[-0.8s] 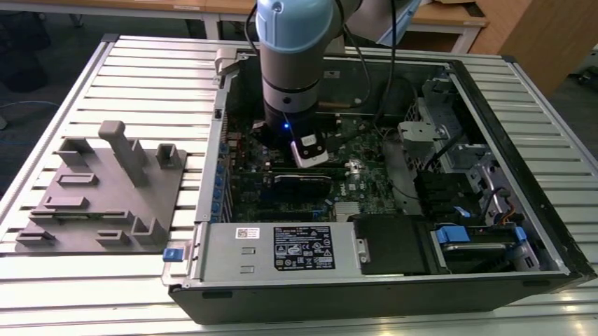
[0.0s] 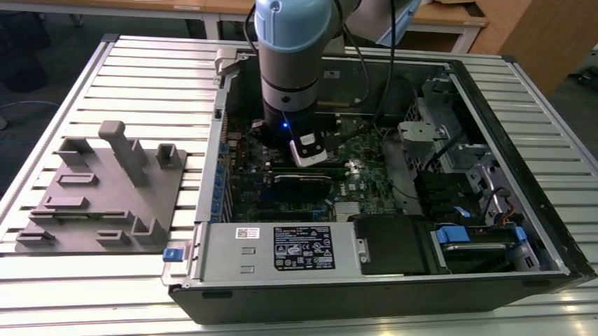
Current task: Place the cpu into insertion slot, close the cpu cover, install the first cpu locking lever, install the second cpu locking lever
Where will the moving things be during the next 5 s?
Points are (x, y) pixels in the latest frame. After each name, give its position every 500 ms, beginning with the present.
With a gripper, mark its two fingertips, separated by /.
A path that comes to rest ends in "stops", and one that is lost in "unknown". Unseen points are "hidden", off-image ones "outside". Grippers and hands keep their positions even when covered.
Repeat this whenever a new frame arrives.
gripper: (287, 160)/(287, 160) (288, 158)/(287, 158) (288, 154)/(288, 154) (288, 152)/(288, 152) (289, 152)/(289, 152) (297, 152)/(297, 152) (306, 152)/(306, 152) (311, 151)/(311, 151) (310, 147)/(310, 147) (312, 143)/(312, 143) (313, 142)/(313, 142)

